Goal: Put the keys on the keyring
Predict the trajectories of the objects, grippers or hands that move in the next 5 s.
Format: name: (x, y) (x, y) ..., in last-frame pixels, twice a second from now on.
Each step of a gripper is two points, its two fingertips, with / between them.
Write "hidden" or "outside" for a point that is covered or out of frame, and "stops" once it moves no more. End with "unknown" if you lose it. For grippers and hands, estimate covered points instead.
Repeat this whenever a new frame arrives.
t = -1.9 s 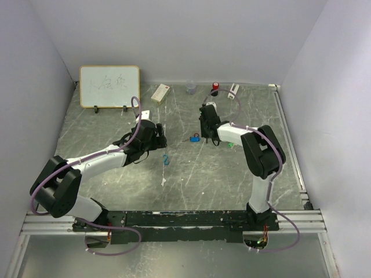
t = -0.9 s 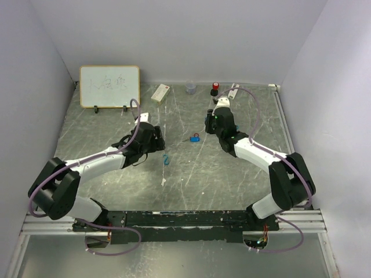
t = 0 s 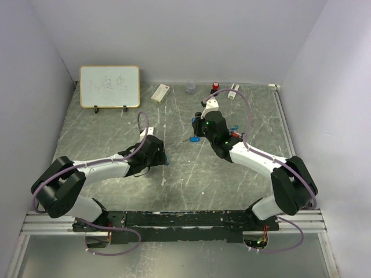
blue carabiner keyring: (166, 159) (166, 159) hidden hidden hidden hidden hidden hidden (182, 130) stops
robot's left gripper: (152, 159)/(166, 157) (154, 160)/(165, 159) (160, 158)/(172, 157) (161, 158)/(172, 158) (162, 158)/(168, 158) (165, 158)/(165, 158) (171, 141)/(171, 141) (177, 129)/(177, 129) (181, 126)/(181, 126) stops

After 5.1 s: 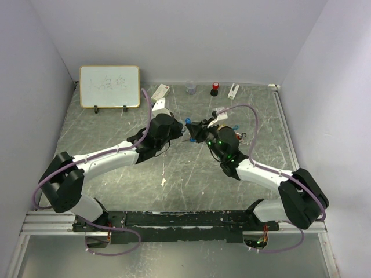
robot's left gripper: (182, 125)/(182, 125) (184, 126)/(184, 126) (186, 126)/(186, 126) (187, 127)/(187, 127) (189, 126)/(189, 126) (189, 126)/(189, 126) (188, 125)/(188, 125) (189, 125)/(189, 125) (190, 128)/(190, 128) stops

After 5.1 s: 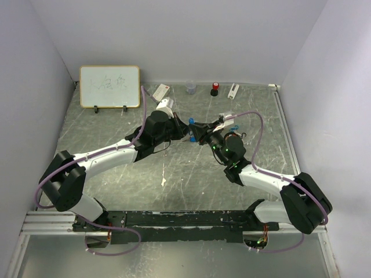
blue carabiner keyring: (190, 130) (188, 127) (188, 126) (188, 125) (192, 136) (194, 134) hidden hidden (212, 142) hidden hidden
key with blue tag: (191, 122) (190, 123) (190, 123) (191, 122) (192, 122) (195, 121) (200, 123) (205, 123) (209, 131) hidden hidden
robot's left gripper: (191, 128)/(191, 128) (189, 125)/(189, 125) (188, 124)/(188, 124) (188, 123)/(188, 123) (184, 123)/(191, 122) (171, 126)/(182, 122) (158, 123)/(172, 117) (156, 124)/(170, 117) (153, 123)/(167, 117) (148, 123)/(163, 116) (142, 121)/(157, 114)
robot's right gripper: (191, 124)/(194, 122) (190, 124)/(193, 123) (190, 124)/(193, 123) (191, 123)/(194, 122) (191, 122)/(195, 121) (193, 123)/(196, 122) (201, 125)/(204, 125) (204, 124)/(208, 124) (212, 133)/(215, 134) (210, 133)/(218, 135) (185, 137)/(201, 130)

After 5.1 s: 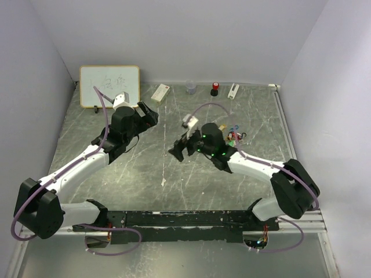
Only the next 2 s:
robot's left gripper: (141, 121)/(156, 114) (137, 124)/(153, 117) (133, 121)/(149, 115) (118, 128)/(135, 118) (112, 140)/(129, 131)
robot's right gripper: (169, 150)/(181, 136) (179, 176)/(192, 161) (185, 170)/(201, 160) (185, 172)/(200, 163) (182, 169)/(196, 159)

